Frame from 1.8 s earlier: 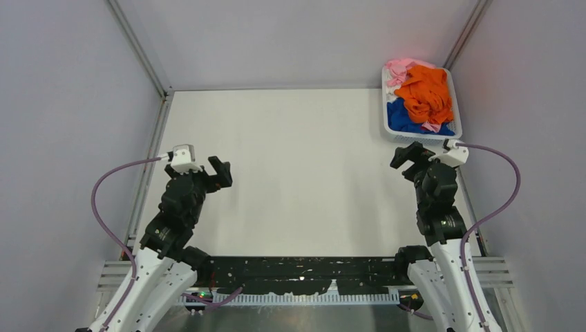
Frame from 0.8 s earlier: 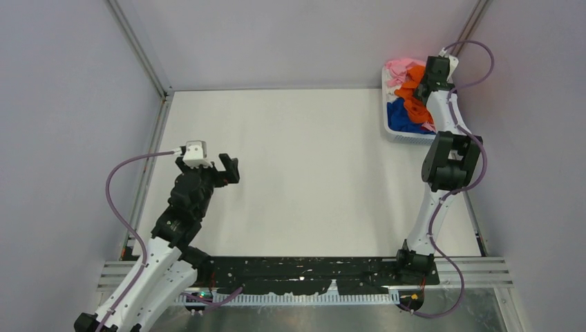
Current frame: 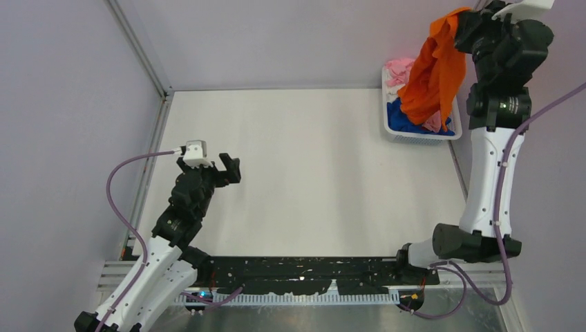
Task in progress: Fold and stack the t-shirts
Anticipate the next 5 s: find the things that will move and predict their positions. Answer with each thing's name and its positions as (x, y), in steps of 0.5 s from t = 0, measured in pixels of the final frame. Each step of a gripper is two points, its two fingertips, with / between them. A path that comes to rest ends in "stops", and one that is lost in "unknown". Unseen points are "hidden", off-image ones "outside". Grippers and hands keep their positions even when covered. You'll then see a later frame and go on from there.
orange t-shirt: (435, 72) (327, 140) (292, 180) (294, 204) (294, 204) (294, 204) (293, 204) (290, 205) (284, 205) (293, 184) (307, 164)
robot's left gripper: (210, 160)/(237, 158) (204, 165)/(231, 159) (203, 170)/(229, 162) (220, 176)/(246, 169) (244, 184)/(263, 182) (261, 187)/(273, 186) (263, 183)/(263, 183) (261, 182)/(262, 182) (255, 179)/(256, 179) (231, 142)/(232, 142) (168, 138)/(168, 138)
robot's right gripper: (461, 14)/(463, 15) (333, 66)/(333, 65) (346, 130)/(351, 129) (369, 152)/(395, 157) (340, 162)/(365, 161) (345, 162)/(371, 161) (325, 170)/(349, 165) (323, 176)/(339, 174) (344, 172)/(345, 172) (372, 141)/(373, 141) (424, 119)/(425, 118)

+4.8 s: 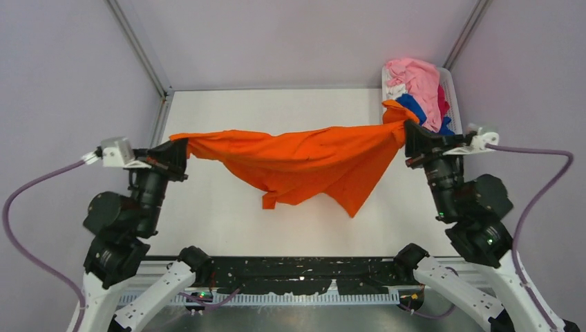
orange t-shirt: (305, 160) (310, 171) (315, 182) (303, 181) (301, 178) (303, 176) (309, 182) stops
robot's left gripper: (185, 133)/(186, 133) (149, 142)/(150, 142) (203, 121)/(204, 121) (212, 156)/(236, 147) (247, 146)/(267, 135) (261, 169)/(279, 159) (285, 210)/(304, 205) (310, 207)/(326, 201) (282, 179)/(304, 176) (257, 175)/(278, 167) (236, 185)/(259, 176)
robot's right gripper: (405, 120)/(406, 120) (454, 110)/(456, 110) (373, 75)/(375, 75) (328, 117)/(351, 112) (328, 156)/(352, 157) (325, 178)/(348, 183) (317, 151)/(339, 155) (289, 138)/(310, 137) (304, 136)/(326, 134) (325, 163)/(347, 166) (349, 175)/(371, 181)

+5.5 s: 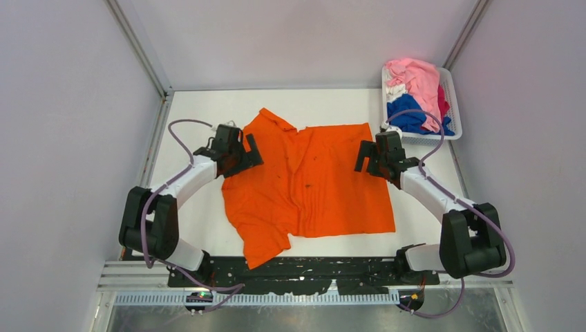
robot's left gripper: (239, 171)/(262, 161) (267, 125)/(286, 114) (275, 128)/(291, 113) (279, 125)/(293, 109) (276, 128)/(291, 112) (284, 114)/(297, 98) (294, 101)/(307, 85) (279, 115)/(294, 101) (280, 125)/(295, 110) (287, 120)/(301, 105) (301, 115)/(315, 100)

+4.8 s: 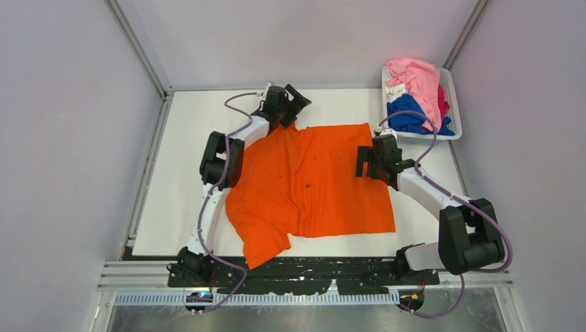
robot's left gripper: (297, 118)/(310, 102) (291, 124)/(306, 110) (282, 121)/(298, 107) (286, 123)/(302, 108) (291, 124)/(307, 109) (304, 117)/(318, 101) (297, 115)/(316, 103) (266, 120)/(284, 108) (265, 148)/(284, 137) (244, 150)/(262, 137) (240, 140)/(258, 127)
robot's right gripper: (359, 171)/(384, 172) (359, 171)/(384, 172) (359, 170)/(384, 172) (359, 170)/(384, 172) (359, 170)/(384, 172) (360, 170)/(385, 172) (360, 170)/(385, 172) (350, 160)/(374, 163) (344, 157)/(367, 162) (349, 157)/(370, 165) (351, 156)/(372, 165)

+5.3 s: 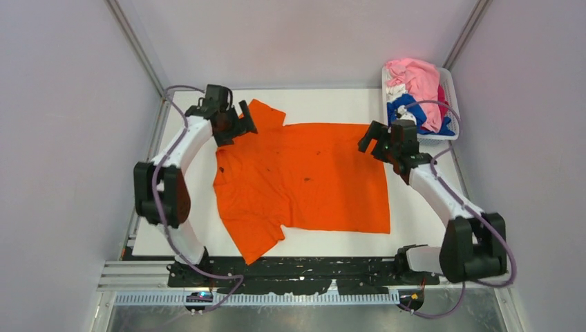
orange t-shirt: (296, 178) (296, 178) (296, 178) (296, 178) (296, 178) (296, 178) (296, 174) (297, 166) (296, 160) (296, 156) (296, 155)
robot's left gripper: (235, 143)/(257, 132) (236, 218)/(262, 216) (243, 254)/(260, 256) (250, 258)/(253, 258) (255, 253)/(256, 254) (257, 249)/(257, 249) (261, 226)/(262, 226) (258, 187)/(259, 187) (247, 165)/(248, 165) (249, 140)/(249, 140) (244, 131)/(251, 130)
robot's right gripper: (359, 144)/(381, 153) (374, 165)/(396, 177) (377, 167)/(399, 179) (380, 177)/(403, 191) (379, 215)/(396, 227) (374, 227)/(386, 236) (378, 212)/(378, 212) (373, 183)/(374, 184) (379, 171)/(380, 172) (377, 167)/(378, 168) (374, 158)/(385, 165)

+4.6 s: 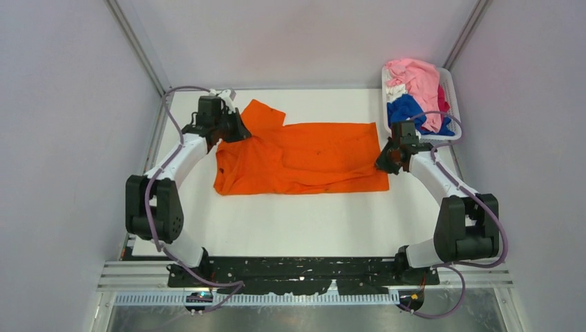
orange t-shirt: (296, 155) (296, 154) (296, 154) (296, 163) (299, 178) (300, 190) (297, 201) stops
robot's left gripper: (249, 135)/(250, 135) (239, 130)/(257, 126) (253, 156)/(272, 149) (253, 178)/(271, 169) (253, 205)/(272, 197) (254, 217)/(273, 210) (242, 227)/(262, 218) (232, 164)/(256, 154) (241, 135)/(261, 128) (252, 148)/(256, 146) (255, 148)/(256, 148)
robot's right gripper: (377, 166)/(378, 167) (371, 155)/(389, 165) (354, 159)/(375, 170) (348, 172)/(369, 182) (361, 200)/(385, 210) (365, 217)/(391, 224) (367, 217)/(393, 223) (355, 167)/(380, 174) (359, 159)/(382, 167) (361, 159)/(384, 168) (360, 147)/(379, 154)

